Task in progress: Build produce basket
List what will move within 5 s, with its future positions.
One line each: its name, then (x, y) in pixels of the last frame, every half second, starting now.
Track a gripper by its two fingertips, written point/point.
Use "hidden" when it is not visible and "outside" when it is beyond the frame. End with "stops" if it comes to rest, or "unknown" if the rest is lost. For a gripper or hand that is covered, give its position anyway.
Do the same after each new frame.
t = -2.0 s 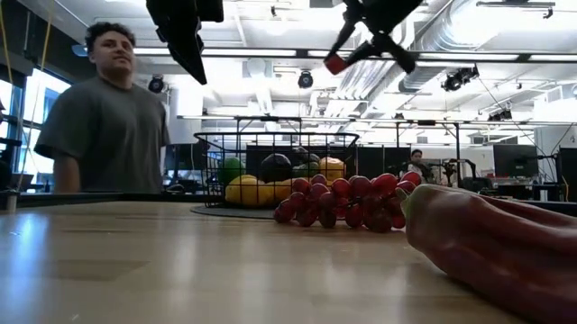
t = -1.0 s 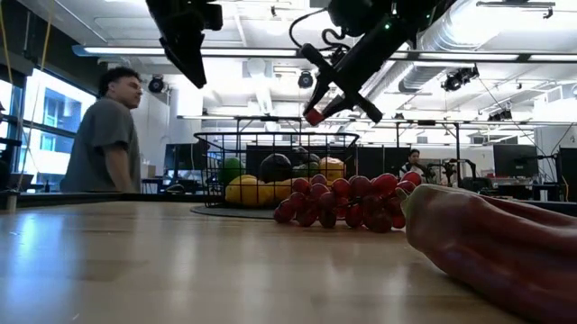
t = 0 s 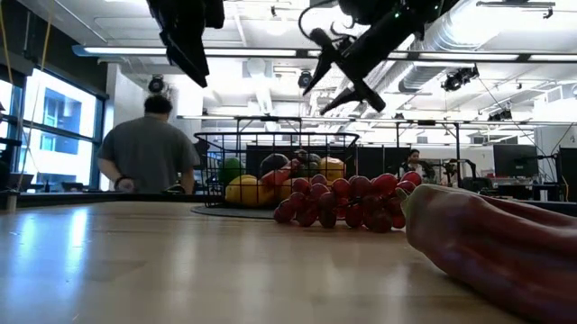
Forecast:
red grape bunch: (349, 202) (349, 202) (349, 202) (349, 202) (349, 202) (349, 202) (351, 200) (352, 189) (346, 137) (308, 90) (268, 86)
robot's left gripper: (205, 87)/(207, 77) (205, 75)/(200, 60) (218, 50)/(204, 26) (264, 47)/(250, 24) (308, 97)/(300, 82) (332, 163)/(324, 161) (328, 220)/(319, 230) (317, 218)/(315, 219) (317, 140)/(317, 140) (305, 64)/(305, 64) (260, 82)/(260, 82)
robot's right gripper: (303, 97)/(318, 113) (297, 57)/(312, 79) (324, 61)/(347, 86) (388, 63)/(416, 89) (451, 63)/(481, 89) (465, 66)/(496, 90) (477, 67)/(509, 91) (477, 68)/(509, 91) (471, 74)/(503, 95) (469, 80)/(505, 98) (472, 87)/(514, 102)

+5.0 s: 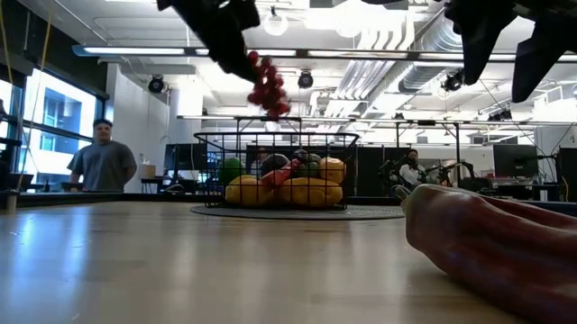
red grape bunch: (268, 86) (245, 115) (236, 137) (229, 151) (226, 152) stops
robot's left gripper: (260, 82)/(260, 82) (237, 114)/(237, 114) (225, 135)/(225, 135) (224, 144)/(223, 143) (223, 144)/(218, 146) (226, 136)/(222, 138) (222, 115)/(221, 115) (214, 85)/(215, 78) (209, 57)/(206, 40) (210, 55)/(204, 39) (230, 48)/(226, 42)
robot's right gripper: (472, 87)/(514, 102) (475, 90)/(520, 103) (475, 90)/(521, 103) (478, 85)/(527, 99) (511, 78)/(567, 91) outside outside outside outside outside outside

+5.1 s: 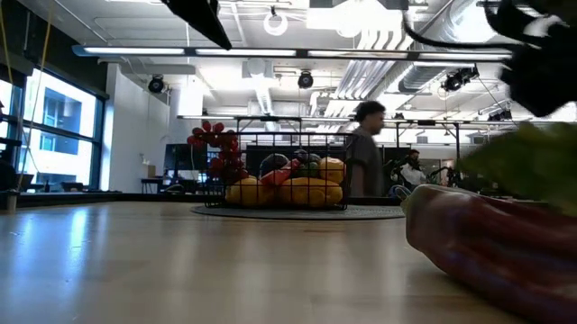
green grape bunch: (536, 166) (450, 134) (365, 103) (280, 71) (262, 107) (256, 137) (255, 155) stops
robot's left gripper: (230, 49)/(226, 45) (228, 61)/(224, 62) (221, 73)/(222, 72) (215, 79)/(218, 78) (210, 82)/(214, 82) (209, 83)/(213, 83) (209, 83)/(214, 82) (205, 85)/(210, 84) (202, 84)/(202, 81) (194, 77)/(195, 72) (194, 70)/(195, 61)
robot's right gripper: outside (404, 106)/(404, 107) (317, 68)/(317, 68) (284, 69)/(284, 69) (259, 111)/(259, 111) (257, 132)/(257, 132) (252, 128)/(259, 139) (242, 104)/(252, 119) (259, 91)/(272, 101) (294, 84)/(309, 87) (348, 82)/(364, 80)

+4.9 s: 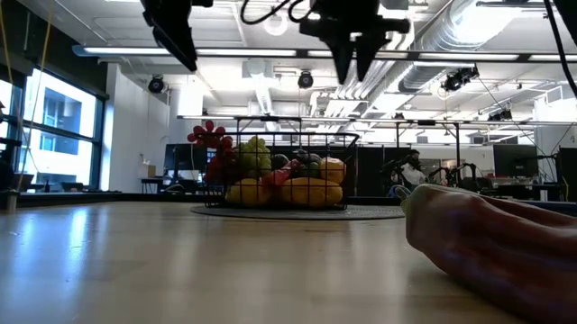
large dark red pepper: (505, 248) (505, 248) (505, 248) (505, 248) (505, 248) (505, 248) (489, 243) (453, 214) (302, 130) (246, 104) (259, 99)
robot's left gripper: (195, 71)/(195, 63) (197, 67)/(200, 56) (189, 69)/(190, 60) (189, 69)/(190, 59) (187, 70)/(186, 61) (188, 70)/(186, 61) (188, 70)/(185, 61) (189, 70)/(185, 62) (190, 74)/(186, 69) (183, 65)/(180, 62) (173, 50)/(170, 46)
robot's right gripper: (340, 84)/(356, 82) (358, 64)/(376, 65) (398, 22)/(421, 31) outside outside (496, 94)/outside outside outside (297, 156)/(313, 162) (242, 125)/(252, 128) (265, 111)/(272, 112)

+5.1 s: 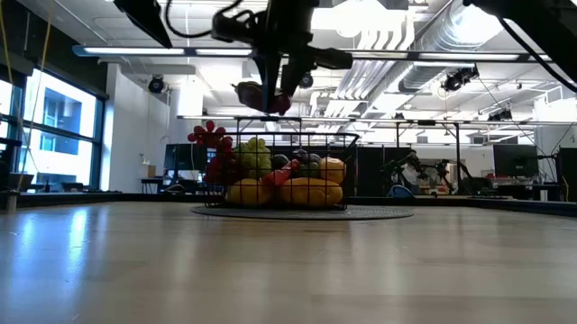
large dark red pepper: (263, 98) (279, 115) (294, 133) (302, 144) stops
robot's left gripper: (172, 49)/(169, 44) (170, 48)/(168, 43) (170, 48)/(168, 43) (172, 47)/(169, 39) (161, 40)/(158, 26) (150, 53)/(147, 37) (152, 64)/(147, 43) (159, 95)/(153, 74) stops
robot's right gripper: (271, 112)/(277, 113) (292, 120)/(296, 121) (313, 148)/(317, 148) (306, 149)/(321, 149) (300, 120)/(319, 122) (272, 94)/(292, 102) (256, 56)/(277, 69) outside/(319, 14) outside outside/(416, 10) (430, 40)/(436, 56)

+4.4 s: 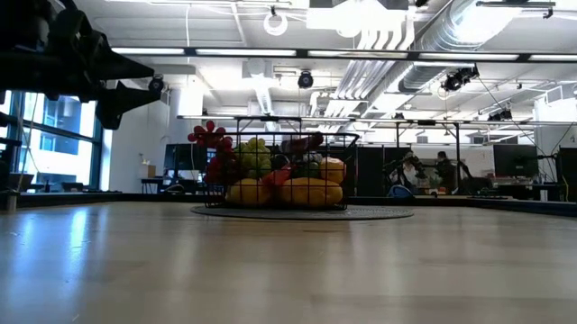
robot's right gripper: outside/(414, 4) (428, 30)/(434, 46) (438, 83)/(444, 100) (450, 100)/(453, 118) (446, 92)/(445, 111) stops

